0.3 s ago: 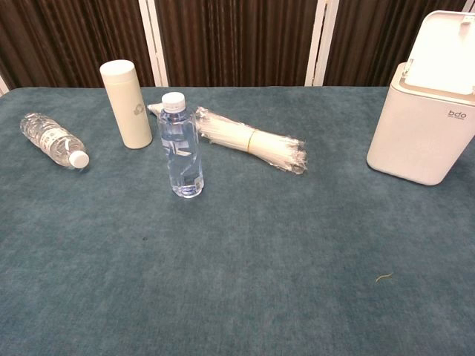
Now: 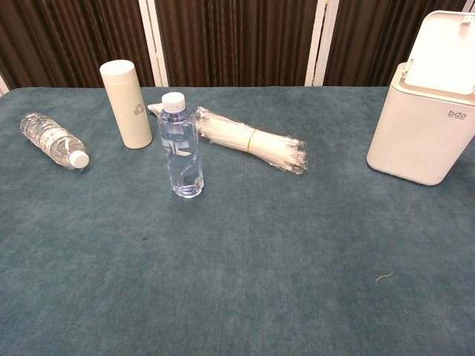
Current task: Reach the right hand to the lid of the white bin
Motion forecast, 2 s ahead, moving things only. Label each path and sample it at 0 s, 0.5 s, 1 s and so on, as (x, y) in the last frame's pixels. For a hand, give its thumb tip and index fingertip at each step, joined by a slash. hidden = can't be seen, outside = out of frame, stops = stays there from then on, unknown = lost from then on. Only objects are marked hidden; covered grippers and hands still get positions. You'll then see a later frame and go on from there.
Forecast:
white bin with hinged lid: (428, 105) (428, 105) (428, 105) (428, 106) (424, 115)
black robot hand: outside outside outside (474, 47)/(464, 14) (470, 60)/(451, 54)

